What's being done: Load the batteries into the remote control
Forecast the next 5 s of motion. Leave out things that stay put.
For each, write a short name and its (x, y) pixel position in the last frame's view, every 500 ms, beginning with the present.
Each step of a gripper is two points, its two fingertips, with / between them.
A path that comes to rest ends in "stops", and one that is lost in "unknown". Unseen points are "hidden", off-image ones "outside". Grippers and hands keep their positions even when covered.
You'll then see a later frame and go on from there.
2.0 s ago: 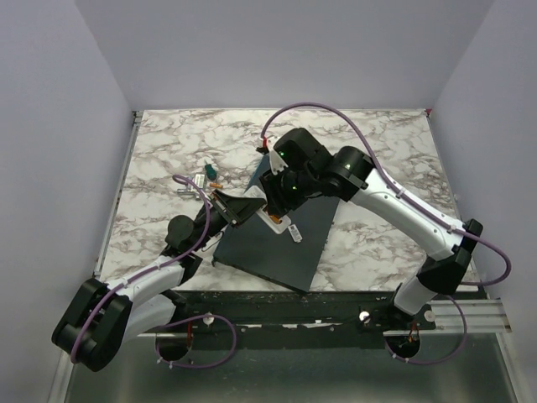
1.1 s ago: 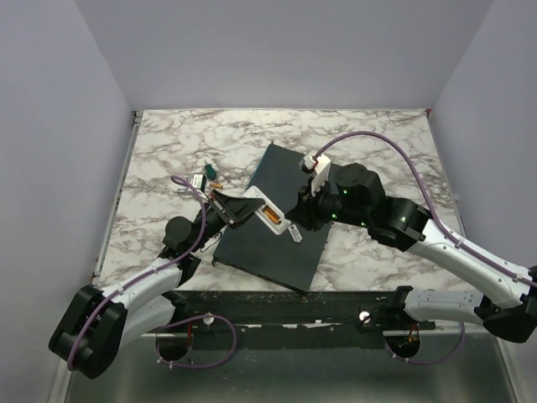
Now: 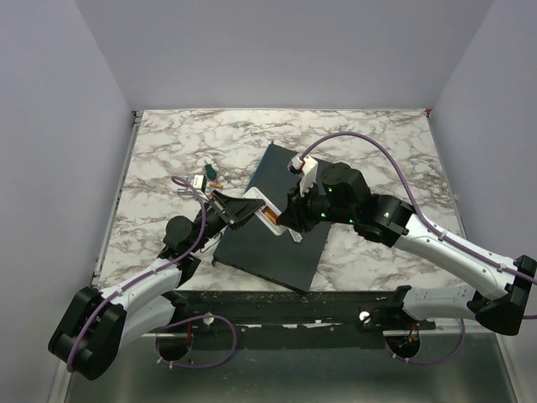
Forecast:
robot's right gripper: (277, 220)/(279, 217) (276, 221)/(278, 219) (276, 222)/(278, 220) (277, 223)/(278, 221) (277, 223)/(279, 220) (276, 223)/(278, 221) (274, 223)/(276, 221) (273, 223)/(276, 221) (272, 224)/(279, 217) (271, 220)/(279, 213) (276, 207)/(286, 201)

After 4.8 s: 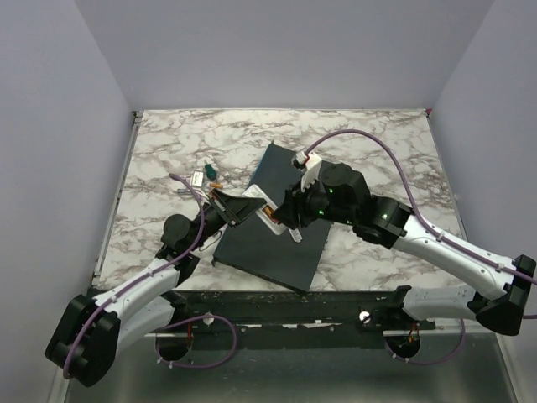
white remote control: (265, 209) (263, 212) (265, 200) (267, 190) (269, 187) (268, 188) (244, 190) (230, 191) stops
orange battery: (271, 214) (268, 217) (269, 205) hidden (284, 197) (288, 200) (290, 201) hidden (286, 199) hidden hidden
robot's left gripper: (264, 198)/(264, 198) (261, 202)/(263, 202) (264, 193)/(267, 193) (268, 176)/(273, 176) (273, 177)/(277, 178) (274, 178)/(279, 180) (246, 180)/(251, 180) (229, 174)/(233, 174) (225, 176)/(229, 176) stops
robot's right gripper: (272, 214)/(280, 207) (285, 213)/(298, 209) (296, 209)/(309, 208) (293, 201)/(305, 201) (291, 197)/(302, 197) (294, 202)/(305, 202) (291, 198)/(304, 201) (284, 195)/(298, 197) (282, 195)/(294, 197) (280, 199)/(288, 200) (286, 202)/(289, 202)

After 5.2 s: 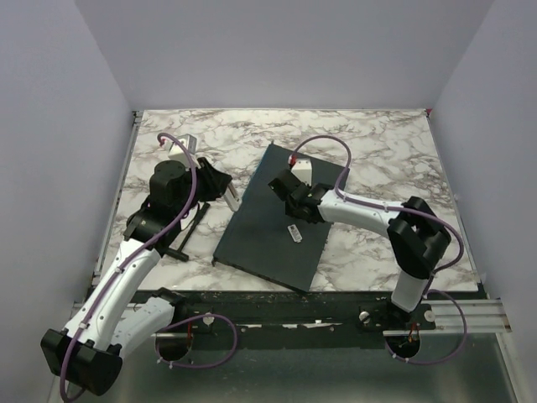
white remote control: (228, 191) (252, 205) (271, 214) (275, 214) (274, 213) stops
orange battery: hidden (303, 193) (295, 213) (288, 220) (283, 217) (280, 215) stops
robot's left gripper: (226, 176)/(230, 175) (250, 193)/(252, 192) (275, 206)/(276, 205) (273, 202)/(273, 202) stops
robot's right gripper: (294, 207)/(297, 207) (304, 190)/(306, 188) (294, 223)/(295, 221) (291, 224)/(293, 223) (286, 218)/(287, 217) (283, 218)/(285, 217) (280, 220)/(282, 219) (280, 223)/(282, 222) (280, 220)/(282, 219) (278, 219)/(281, 217) (275, 221)/(283, 216)

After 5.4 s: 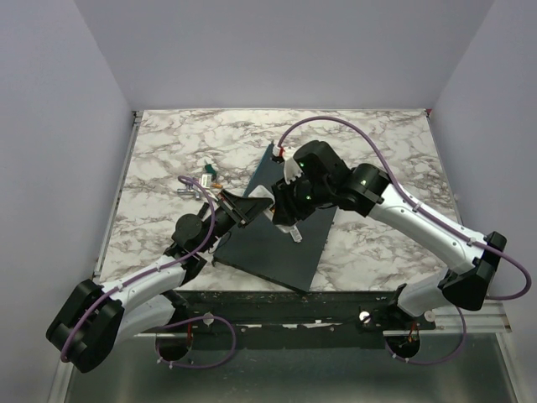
robot's right gripper: (275, 220)/(284, 213) (280, 213)/(289, 205) (284, 217)/(286, 215) (285, 218)/(288, 215) (280, 218)/(286, 212) (279, 220)/(284, 215) (280, 220)/(283, 216) (279, 221)/(287, 212) (288, 218)/(293, 213) stops

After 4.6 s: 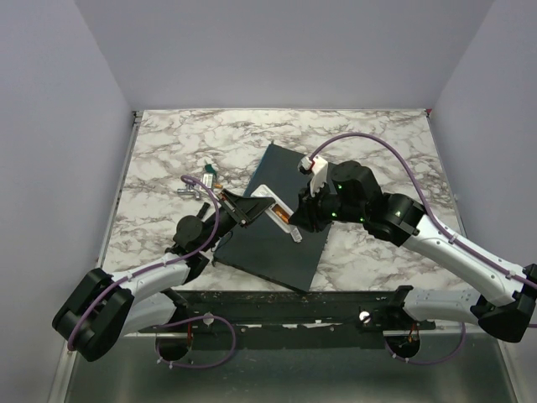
white remote control: (274, 208) (274, 208) (274, 208) (274, 208) (274, 208) (274, 209) (274, 210) (276, 210) (277, 211) (268, 207) (224, 211)
orange battery: (282, 213) (282, 213) (282, 213) (281, 213) (281, 212) (281, 212) (281, 213) (281, 214) (283, 216) (273, 212) (231, 215)
robot's left gripper: (273, 198)/(273, 197) (273, 198)/(273, 197) (273, 198)/(273, 197) (273, 198)/(273, 197) (273, 198)/(273, 197) (273, 198)/(273, 197) (274, 199)/(274, 199) (274, 199)/(275, 199) (276, 199)/(276, 199) (271, 200)/(272, 200) (213, 196)/(216, 196)
robot's right gripper: (289, 220)/(291, 218) (288, 220)/(290, 218) (286, 218)/(288, 216) (285, 218)/(287, 216) (284, 218)/(286, 216) (282, 218)/(284, 216) (280, 219)/(282, 217) (279, 219)/(284, 214) (284, 208)/(293, 200) (292, 201)/(301, 196) (261, 204)/(276, 194)

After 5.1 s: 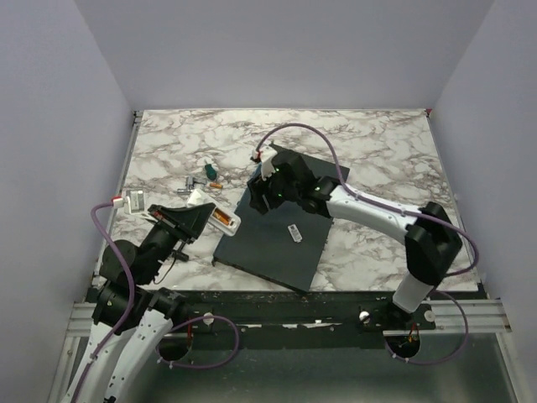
white remote control: (214, 212) (209, 222) (208, 222) (207, 222) (206, 222) (206, 222) (208, 219) (219, 216) (234, 214) (241, 219) (240, 225)
orange battery: (222, 217) (217, 226) (215, 227) (215, 226) (214, 226) (214, 226) (216, 223) (226, 221) (241, 221) (247, 228) (248, 234)
orange battery: (216, 186) (216, 186) (216, 186) (216, 186) (216, 186) (215, 184) (241, 185) (272, 202) (296, 224) (294, 219) (294, 215)
robot's left gripper: (210, 202)/(212, 202) (206, 213)/(208, 212) (204, 212)/(207, 212) (203, 212)/(206, 211) (202, 211)/(205, 211) (202, 211)/(205, 211) (202, 211)/(205, 210) (218, 204)/(221, 204) (233, 203)/(235, 205) (239, 209)/(240, 212) (238, 215)/(238, 220)
robot's right gripper: (250, 205)/(264, 193) (225, 197)/(231, 181) (218, 198)/(223, 183) (216, 194)/(218, 185) (215, 192)/(216, 189) (217, 188)/(217, 188) (234, 175)/(234, 175) (286, 202)/(286, 202) (299, 224)/(299, 224) (297, 220)/(297, 220) (296, 215)/(296, 215)

